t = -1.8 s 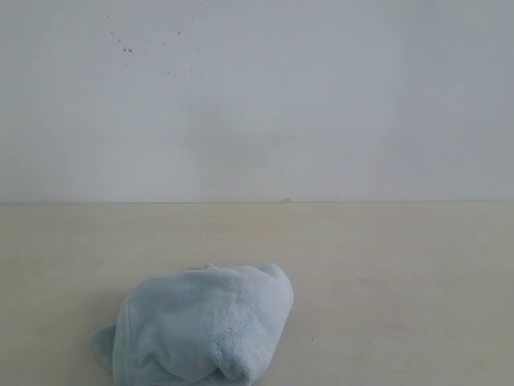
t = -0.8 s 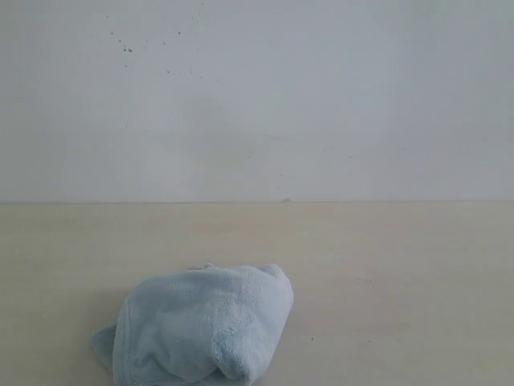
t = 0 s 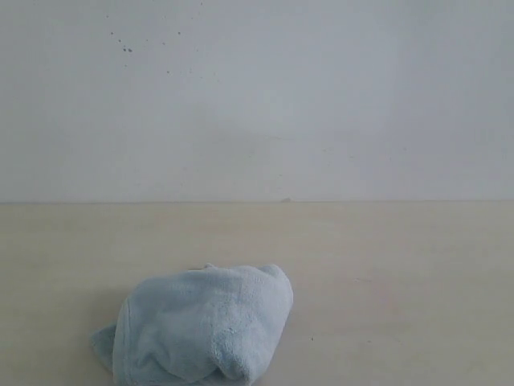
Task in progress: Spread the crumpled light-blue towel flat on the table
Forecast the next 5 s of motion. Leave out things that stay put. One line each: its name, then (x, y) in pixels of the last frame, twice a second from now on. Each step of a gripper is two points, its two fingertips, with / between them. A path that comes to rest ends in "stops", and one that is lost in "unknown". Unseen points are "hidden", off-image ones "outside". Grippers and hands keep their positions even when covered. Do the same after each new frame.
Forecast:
light-blue towel: (201, 325) (201, 325) (201, 325) (201, 325) (201, 319) (202, 310) (221, 326) (231, 331) (243, 335) (256, 340) (263, 342)
robot's left gripper: outside (34, 296)/(36, 295) (67, 300)/(102, 295) (111, 285)/(143, 285) (129, 307)/(136, 307) (158, 214)/(160, 214) (293, 296)/(296, 298) outside outside outside (475, 375)/outside

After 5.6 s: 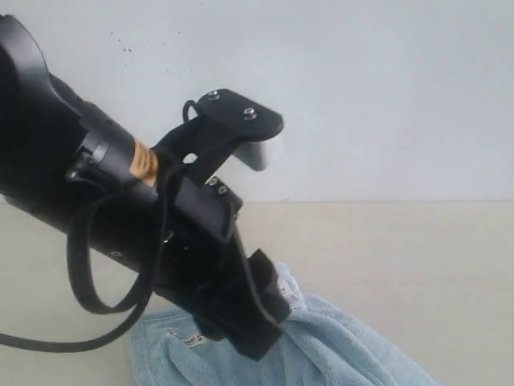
robot's left gripper: (245, 279)/(286, 325) (137, 271)/(170, 318) (2, 274)/(37, 323) outside outside outside (9, 343)/(51, 384) (60, 310)/(85, 372) (95, 288)/(112, 350) (127, 213)/(138, 270) (102, 235)/(104, 302)
robot's right gripper: outside (493, 266)/(494, 266) (323, 268)/(327, 265) (255, 306)/(288, 265) (228, 334)/(257, 286) (237, 335)/(263, 290) (233, 325)/(237, 319) (192, 365)/(196, 356) (191, 348)/(195, 339) (178, 358)/(182, 349) (166, 340)/(170, 330)

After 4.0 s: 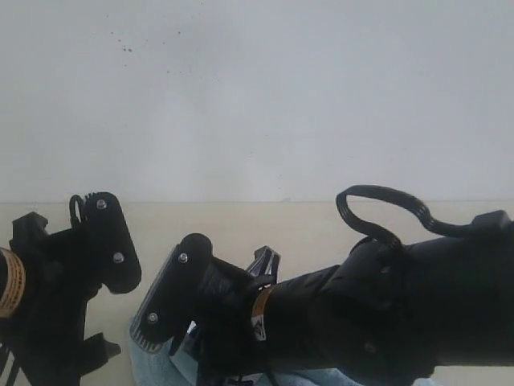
light-blue towel: (266, 343) (264, 341) (263, 339) (261, 338) (260, 336) (259, 334) (258, 332) (257, 330) (255, 330) (252, 330) (239, 330)
robot's left gripper: (95, 288)/(112, 350) (127, 213)/(138, 270) (102, 235)/(104, 302) (96, 243)/(111, 307) (125, 239)/(159, 291) (124, 206)/(162, 255) (137, 231)/(172, 284) (144, 225)/(182, 276) (164, 234)/(201, 289) (181, 257)/(184, 262) (153, 256)/(155, 261)
robot's right gripper: (191, 348)/(195, 339) (178, 358)/(182, 349) (166, 340)/(170, 330) (191, 288)/(195, 280) (190, 265)/(195, 257) (197, 263)/(198, 262) (195, 267)/(195, 267) (197, 257)/(197, 256) (186, 256)/(187, 255) (185, 253)/(185, 253) (173, 260)/(199, 215)

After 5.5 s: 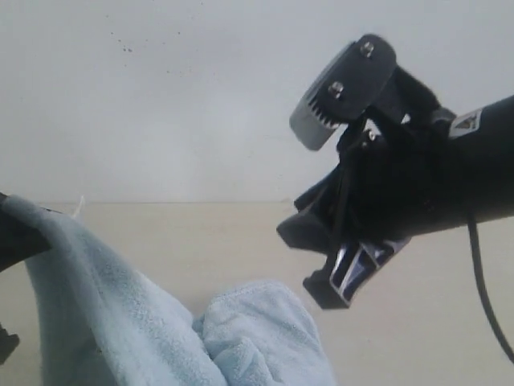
light-blue towel: (157, 322) (128, 322) (128, 322) (128, 322) (138, 327) (150, 334) (162, 340) (165, 342) (165, 342) (172, 343) (188, 349)
robot's left gripper: (63, 225)/(66, 229) (21, 227)/(24, 232) (19, 230)/(22, 234) (20, 231)/(23, 235) (10, 246)/(13, 251) (9, 248)/(12, 253) (12, 252)/(15, 257) (13, 255)/(17, 259) (13, 256)/(16, 261) (10, 263)/(13, 267) (5, 269)/(9, 273)
robot's right gripper: (279, 238)/(296, 213) (241, 358)/(269, 312) outside/(219, 354) outside/(217, 362) (378, 273)/(381, 272) (444, 301)/(488, 287) (363, 299)/(397, 277) (349, 329)/(376, 307) (328, 363)/(341, 349) (391, 332)/(398, 327) outside

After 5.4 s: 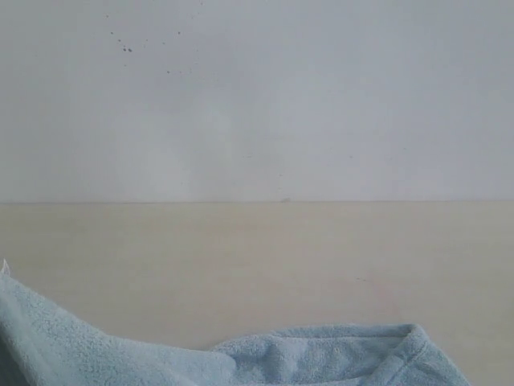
light-blue towel: (201, 354) (201, 354) (202, 354) (207, 356) (209, 356) (209, 356) (209, 356) (215, 353) (236, 290) (278, 320) (290, 335)

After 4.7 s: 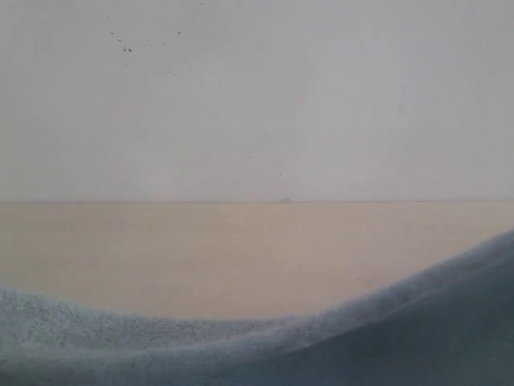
light-blue towel: (297, 342) (285, 331) (257, 338) (271, 338) (283, 339) (288, 339) stops
robot's right gripper: outside outside (452, 201)/(490, 201) (442, 181)/(474, 184) (441, 205)/(457, 205) (440, 287)/(457, 288) (365, 308)/(380, 306) (354, 288)/(355, 288) (345, 281)/(345, 281) (318, 275)/(318, 275) (319, 299)/(319, 299)

